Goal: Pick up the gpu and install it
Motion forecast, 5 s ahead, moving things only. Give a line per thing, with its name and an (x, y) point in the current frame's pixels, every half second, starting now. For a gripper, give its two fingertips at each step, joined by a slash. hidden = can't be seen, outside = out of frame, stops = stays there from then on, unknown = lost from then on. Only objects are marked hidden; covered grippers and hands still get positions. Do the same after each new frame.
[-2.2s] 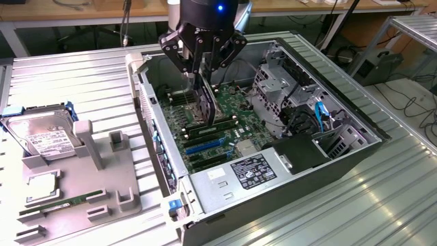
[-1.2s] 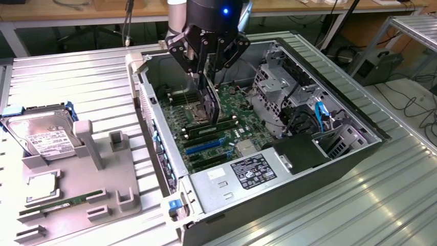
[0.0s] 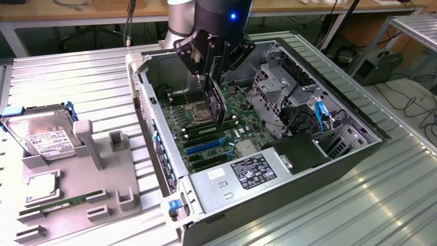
green graphics card with black fan: (213, 96) (214, 96) (216, 96) (217, 96) (218, 96) (219, 96) (220, 96) (221, 97) stops
gripper: (214, 86)/(206, 88) (215, 87)/(207, 88) (217, 87)/(209, 89) (218, 88)/(210, 89) (220, 88)/(212, 89) (221, 89)/(213, 90) (222, 89)/(214, 90) (223, 89)/(215, 90) (224, 90)/(216, 91) stops

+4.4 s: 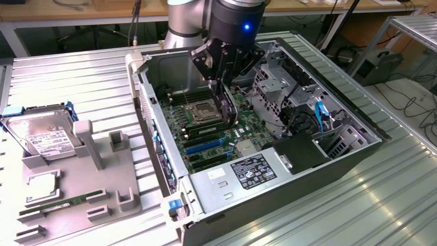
green graphics card with black fan: (223, 97) (224, 97) (225, 97) (227, 97) (228, 98) (229, 97) (230, 97) (231, 96) stops
gripper: (225, 90)/(217, 91) (226, 91)/(218, 92) (227, 91)/(219, 92) (228, 91)/(221, 92) (230, 91)/(222, 92) (231, 91)/(224, 92) (233, 90)/(225, 91) (234, 89)/(227, 90) (235, 89)/(228, 90) (237, 89)/(230, 90) (239, 89)/(232, 90)

